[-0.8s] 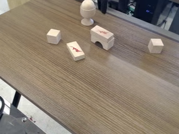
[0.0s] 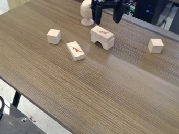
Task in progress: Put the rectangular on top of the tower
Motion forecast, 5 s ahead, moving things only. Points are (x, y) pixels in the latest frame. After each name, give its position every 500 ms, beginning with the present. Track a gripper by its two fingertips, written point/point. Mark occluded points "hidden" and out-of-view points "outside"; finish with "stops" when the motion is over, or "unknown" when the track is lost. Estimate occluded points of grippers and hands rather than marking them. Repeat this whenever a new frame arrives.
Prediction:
rectangular wooden block with red logo: (76, 51) (76, 51) (76, 51) (76, 51) (77, 51) (78, 50) (83, 46) (91, 36) (100, 26) (107, 24) (107, 25)
black robot gripper: (98, 24)/(117, 23) (86, 34)/(106, 33) (74, 45)/(96, 44) (62, 55)/(86, 54) (64, 56)/(86, 55) (69, 55)/(89, 53) (76, 51)/(93, 48) (85, 41)/(99, 36) (93, 32)/(106, 25) (102, 30)/(113, 23) (104, 31)/(113, 23)

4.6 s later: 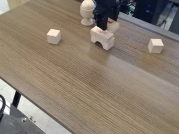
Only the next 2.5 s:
rectangular wooden block with red logo: (108, 24) (107, 25) (106, 27) (105, 27) (104, 29) (104, 29)
black robot gripper: (104, 30)/(114, 22) (103, 32)/(113, 23) (103, 33)/(112, 25) (101, 33)/(111, 24) (100, 34)/(111, 24) (99, 29)/(111, 20)

